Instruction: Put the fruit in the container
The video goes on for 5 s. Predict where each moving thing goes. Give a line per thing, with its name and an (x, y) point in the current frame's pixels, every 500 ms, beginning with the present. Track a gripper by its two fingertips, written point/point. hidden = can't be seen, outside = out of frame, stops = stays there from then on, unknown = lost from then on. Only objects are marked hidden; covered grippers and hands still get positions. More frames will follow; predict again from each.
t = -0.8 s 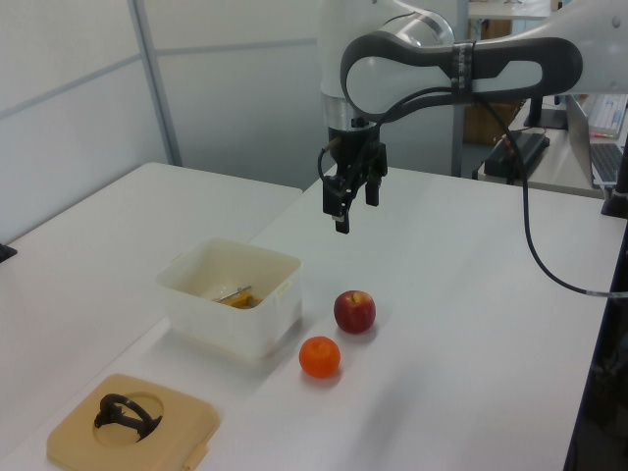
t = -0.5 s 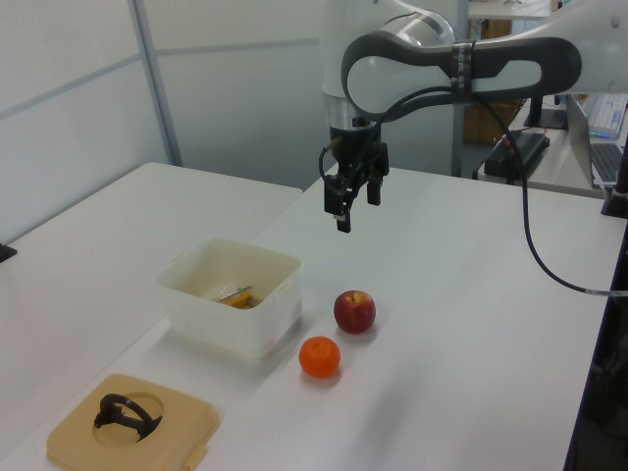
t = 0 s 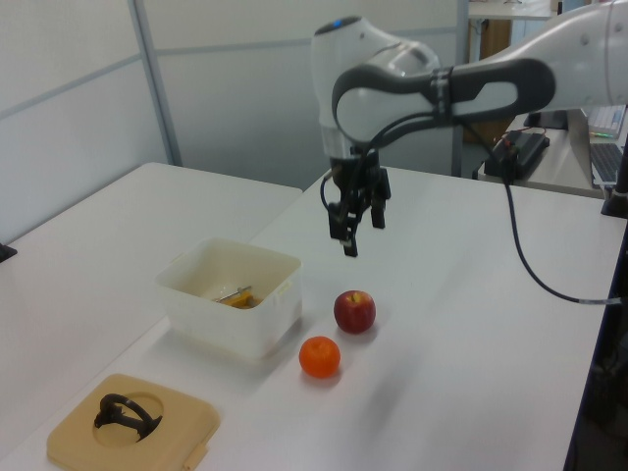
red apple: (354, 312) (354, 312) (354, 312) (349, 285) (311, 229) (249, 269) (260, 288) (266, 291) stops
orange: (320, 357) (320, 357) (320, 357) (320, 357) (320, 357) (320, 357) (320, 357) (320, 357) (318, 361) (314, 356) (293, 307)
gripper: (378, 227)/(351, 252) (380, 275)/(360, 305) (370, 300)/(351, 329) (367, 284)/(350, 311) (331, 222)/(309, 248) (266, 261)/(240, 284) (275, 255)/(244, 277) (324, 290)/(303, 321) (329, 337)/(315, 372) (326, 351)/(316, 384) (303, 300)/(290, 330)

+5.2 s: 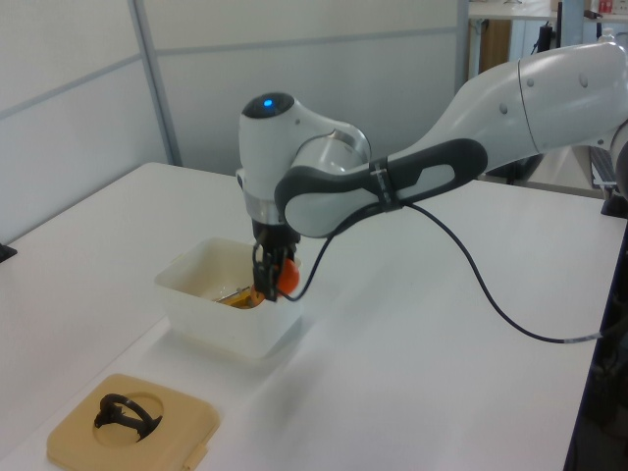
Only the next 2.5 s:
orange: (279, 276) (239, 277) (239, 286) (239, 309) stops
gripper: (288, 269)/(272, 298) (251, 270)/(225, 291) (265, 260)/(231, 283) (320, 239)/(289, 268) (354, 207)/(323, 235) (360, 212)/(331, 238)

